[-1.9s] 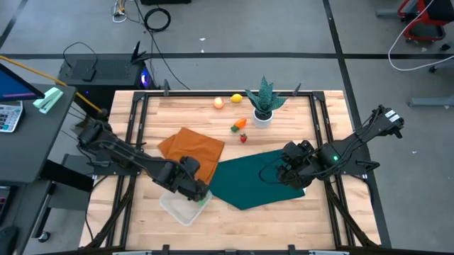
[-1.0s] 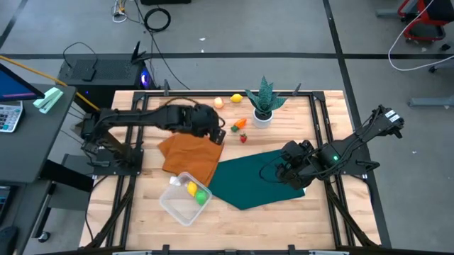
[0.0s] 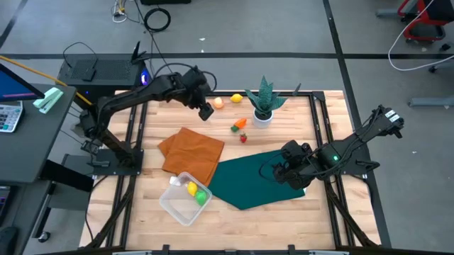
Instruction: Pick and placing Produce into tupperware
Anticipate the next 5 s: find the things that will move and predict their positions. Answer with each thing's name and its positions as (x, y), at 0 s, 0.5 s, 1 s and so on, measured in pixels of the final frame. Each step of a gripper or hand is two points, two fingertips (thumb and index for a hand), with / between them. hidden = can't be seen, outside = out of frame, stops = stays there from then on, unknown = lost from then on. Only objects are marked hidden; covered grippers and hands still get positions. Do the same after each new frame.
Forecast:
human hand: outside outside (174, 232)/(175, 225) (183, 224)/(188, 215) (184, 224)/(189, 215) (190, 232)/(196, 223) (195, 233)/(201, 226) stops
robot's left gripper: (205, 103)/(212, 110) (203, 90)/(209, 97) (204, 89)/(211, 95) (212, 82)/(219, 89) (208, 86)/(217, 94) (213, 95)/(224, 104) (214, 96)/(224, 106) (216, 95)/(226, 105) (213, 99)/(223, 109) (215, 99)/(225, 109) (217, 101)/(224, 107)
robot's right gripper: (272, 165)/(283, 156) (271, 160)/(282, 152) (269, 145)/(281, 136) (269, 135)/(280, 126) (262, 134)/(274, 126) stops

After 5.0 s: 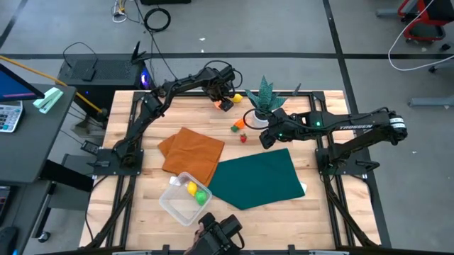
peach: (219, 103) (219, 103) (217, 105) (215, 107) (215, 109) (215, 112) stops
human hand: (196, 232)/(201, 225) (196, 232)/(201, 225) (193, 240)/(199, 231) (191, 248)/(197, 238) (189, 250)/(196, 240) (188, 249)/(196, 240) (187, 249)/(195, 241) (186, 250)/(193, 243) (185, 252)/(191, 246) (184, 254)/(189, 249) (187, 254)/(193, 249)
robot's left gripper: (217, 101)/(224, 107) (217, 100)/(224, 107) (217, 96)/(224, 104) (209, 102)/(217, 110) (212, 107)/(216, 112) (210, 105)/(214, 110) (207, 109)/(215, 119) (211, 108)/(220, 119) (210, 108)/(222, 117) (205, 113)/(217, 121) (209, 113)/(222, 120)
robot's right gripper: (262, 133)/(273, 126) (262, 133)/(273, 126) (262, 133)/(273, 126) (265, 134)/(276, 126) (272, 138)/(283, 127) (279, 130)/(291, 121) (277, 133)/(289, 125) stops

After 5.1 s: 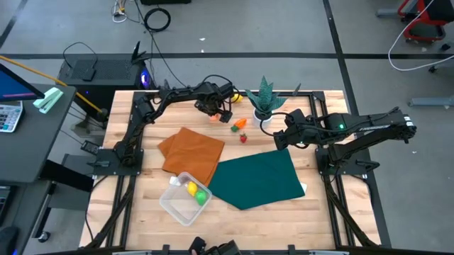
peach: (214, 115) (214, 115) (213, 115) (211, 114) (209, 113) (198, 124) (196, 152) (192, 172) hidden hidden hidden
robot's left gripper: (209, 113)/(222, 120) (209, 113)/(222, 120) (212, 114)/(220, 118) (211, 117)/(219, 121) (208, 112)/(214, 118) (198, 121)/(203, 128) (198, 150)/(204, 158) (193, 169)/(198, 180) (179, 183)/(185, 193) (187, 196)/(194, 204) (186, 199)/(194, 205)
robot's right gripper: (274, 133)/(286, 126) (274, 133)/(286, 126) (274, 133)/(286, 126) (274, 133)/(286, 126) (274, 133)/(286, 125) (275, 133)/(286, 125) (275, 139)/(286, 130) (274, 150)/(284, 141) (276, 166)/(284, 156) (275, 169)/(283, 159) (276, 172)/(283, 161)

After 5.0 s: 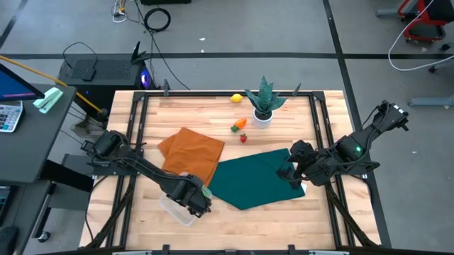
robot's left gripper: (186, 199)/(194, 205) (186, 198)/(194, 205) (186, 199)/(194, 205) (188, 200)/(196, 207) (188, 200)/(197, 207) (188, 198)/(197, 206) (185, 192)/(195, 200) (197, 159)/(207, 166) (200, 147)/(210, 154) (216, 130)/(224, 136) (218, 115)/(226, 120)
robot's right gripper: (276, 172)/(283, 161) (277, 172)/(283, 161) (276, 172)/(283, 161) (276, 172)/(283, 161) (276, 172)/(283, 161) (276, 172)/(283, 161) (277, 172)/(283, 161) (276, 171)/(283, 160) (272, 167)/(280, 156) (267, 150)/(276, 140) (256, 133)/(263, 123)

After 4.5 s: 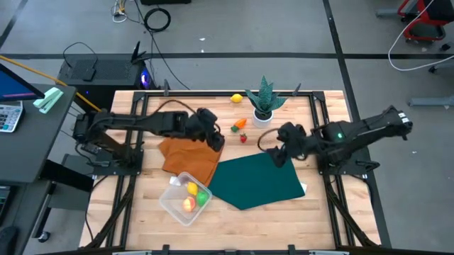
robot's left gripper: (216, 130)/(224, 136) (218, 115)/(226, 120) (218, 112)/(225, 118) (219, 113)/(224, 120) (216, 113)/(222, 120) (216, 113)/(222, 120) (216, 111)/(221, 118) (211, 116)/(216, 120) (190, 112)/(193, 115) (186, 110)/(189, 114) (186, 112)/(189, 115)
robot's right gripper: (267, 150)/(276, 140) (256, 133)/(263, 123) (250, 109)/(256, 102) (253, 125)/(258, 117) (266, 150)/(273, 140) (261, 153)/(268, 145) (248, 150)/(255, 141) (246, 145)/(254, 137) (243, 144)/(251, 136) (235, 143)/(243, 135) (234, 143)/(241, 136)

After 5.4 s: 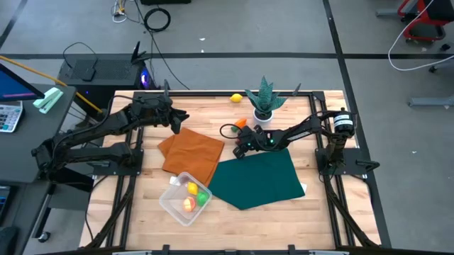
red strawberry: (240, 140) hidden hidden (211, 178) (211, 188) (197, 187) (190, 191) (186, 196) stops
robot's right gripper: (236, 142)/(239, 139) (218, 137)/(220, 134) (206, 145)/(207, 141) (208, 176)/(208, 171) (210, 194)/(209, 188) (195, 188)/(194, 182) (180, 190)/(179, 185) (185, 200)/(184, 195) (185, 199)/(183, 194) (187, 196)/(186, 190) (186, 195)/(184, 188)

